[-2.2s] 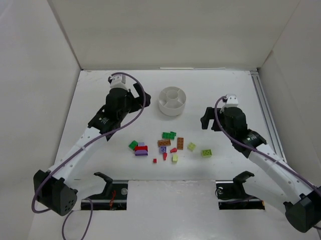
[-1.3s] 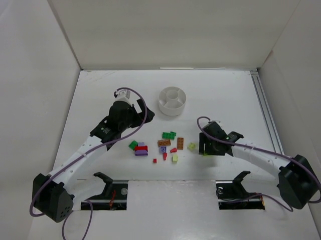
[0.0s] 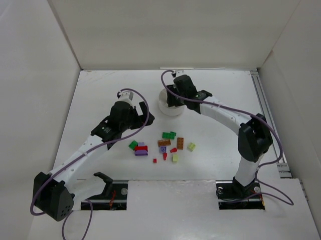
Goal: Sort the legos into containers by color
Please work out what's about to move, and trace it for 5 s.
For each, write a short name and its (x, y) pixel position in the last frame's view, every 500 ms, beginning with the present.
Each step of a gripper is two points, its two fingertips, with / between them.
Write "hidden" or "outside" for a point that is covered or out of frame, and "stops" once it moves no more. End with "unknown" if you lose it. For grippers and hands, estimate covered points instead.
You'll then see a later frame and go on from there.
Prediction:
robot's left gripper: (137, 120)/(153, 117) (137, 120)/(153, 117) (137, 120)/(153, 117) (143, 120)/(159, 118) (185, 135)/(198, 144) (191, 143)/(201, 152) (192, 145)/(195, 148) (179, 108)/(183, 109) (170, 96)/(175, 96) (168, 95)/(173, 95) (169, 102)/(176, 102)
robot's right gripper: (168, 101)/(176, 99) (168, 101)/(176, 99) (168, 103)/(179, 101) (172, 103)/(187, 101) (232, 104)/(249, 111) (232, 114)/(250, 120) (232, 115)/(250, 121) (235, 114)/(254, 121) (238, 115)/(256, 122) stops

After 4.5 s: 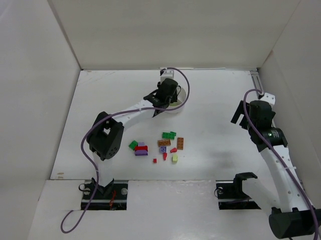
pale lime sloped brick: (175, 158) (175, 158) (175, 158) (175, 158) hidden hidden hidden hidden hidden (173, 104) (173, 104)
robot's left gripper: (168, 95)/(173, 95) (169, 102)/(176, 102) (161, 94)/(179, 93) (142, 120)/(160, 115) (142, 137)/(159, 132) (140, 137)/(157, 131) (139, 136)/(156, 130) (139, 135)/(156, 130) (141, 133)/(158, 128) (141, 133)/(159, 128) (150, 139)/(168, 138)
robot's right gripper: (237, 116)/(256, 123) (238, 115)/(256, 122) (221, 116)/(239, 117) (177, 152)/(189, 143) (170, 160)/(180, 153) (173, 160)/(177, 157) (172, 134)/(176, 132) (178, 101)/(182, 100) (175, 99)/(180, 98) (171, 103)/(181, 99) (188, 99)/(205, 95)

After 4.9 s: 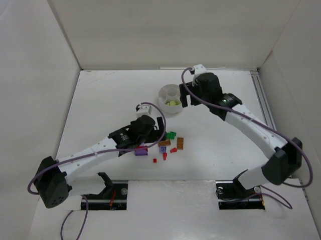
long dark green brick: (168, 136) hidden hidden hidden hidden hidden hidden hidden (187, 125) (184, 108) (181, 92)
robot's left gripper: (148, 135)/(166, 133) (158, 136)/(176, 136) (161, 136)/(177, 137) (164, 135)/(174, 136) (166, 126)/(176, 130) (175, 130)/(183, 138) (181, 126)/(189, 136) (180, 125)/(188, 134) (174, 117)/(189, 130) (140, 111)/(155, 109) (141, 115)/(155, 111)
robot's right gripper: (181, 98)/(197, 93) (203, 113)/(221, 111) (207, 114)/(225, 113) (208, 114)/(226, 113) (202, 120)/(217, 116) (185, 123)/(193, 118) (180, 129)/(184, 126) (180, 128)/(181, 128) (183, 120)/(184, 120) (190, 93)/(191, 92) (181, 88)/(182, 87)

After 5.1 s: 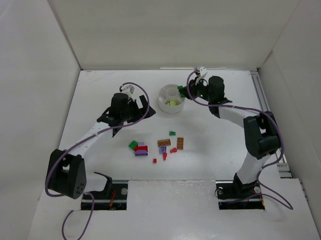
long dark green brick: (181, 91) (180, 91) (180, 97) hidden (180, 98) stops
small dark green brick: (172, 134) (172, 134) (172, 134) (172, 134) hidden hidden hidden (179, 90) (180, 94) (181, 97) (181, 97)
robot's left gripper: (141, 116)/(155, 112) (143, 120)/(157, 116) (143, 118)/(157, 115) (135, 129)/(149, 122) (128, 140)/(142, 131) (126, 142)/(140, 132) (126, 144)/(140, 134) (123, 149)/(137, 137) (124, 151)/(136, 138) (126, 154)/(137, 141) (126, 151)/(134, 140)
robot's right gripper: (180, 90)/(181, 89) (179, 89)/(180, 88) (177, 91)/(182, 88) (169, 116)/(175, 111) (173, 138)/(180, 132) (171, 135)/(174, 133) (174, 117)/(175, 116) (182, 92)/(183, 91) (182, 96)/(188, 94) (184, 96)/(192, 94) (187, 100)/(195, 97)

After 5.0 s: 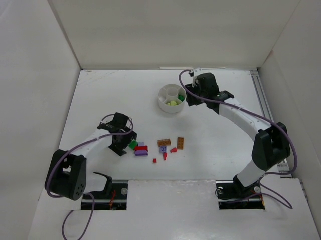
medium dark green brick: (133, 145) (133, 146) (139, 119) (150, 108) (154, 105) (154, 104) (158, 105) (169, 99) (181, 93) (181, 94) (181, 97)
robot's left gripper: (126, 151)/(134, 140) (130, 147)/(134, 142) (134, 121)/(137, 116) (144, 109)/(148, 105) (147, 106)/(150, 102) (148, 106)/(151, 103) (142, 111)/(154, 99) (129, 113)/(142, 101) (127, 117)/(141, 105) (131, 122)/(145, 112) (134, 128)/(148, 120)
robot's right gripper: (187, 100)/(195, 97) (188, 103)/(197, 100) (180, 113)/(187, 106) (161, 116)/(166, 106) (153, 116)/(157, 106) (150, 109)/(152, 106) (154, 110)/(155, 107) (176, 95)/(179, 93) (181, 93)/(185, 92) (179, 95)/(184, 93) (180, 97)/(186, 95)

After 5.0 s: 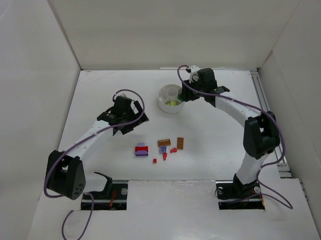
robot's left gripper: (133, 128)/(148, 119) (154, 135)/(171, 137) (156, 136)/(171, 140) (161, 139)/(174, 145) (160, 144)/(172, 149) (160, 149)/(170, 152) (160, 150)/(166, 151) (162, 136)/(167, 136) (153, 95)/(159, 94) (158, 91)/(163, 91) (158, 93)/(165, 94)
robot's right gripper: (180, 97)/(186, 94) (190, 113)/(197, 111) (196, 118)/(203, 115) (196, 119)/(203, 116) (198, 121)/(205, 118) (198, 123)/(205, 120) (198, 122)/(205, 119) (200, 121)/(207, 118) (207, 113)/(214, 111) (211, 105)/(219, 104) (212, 106)/(220, 106)

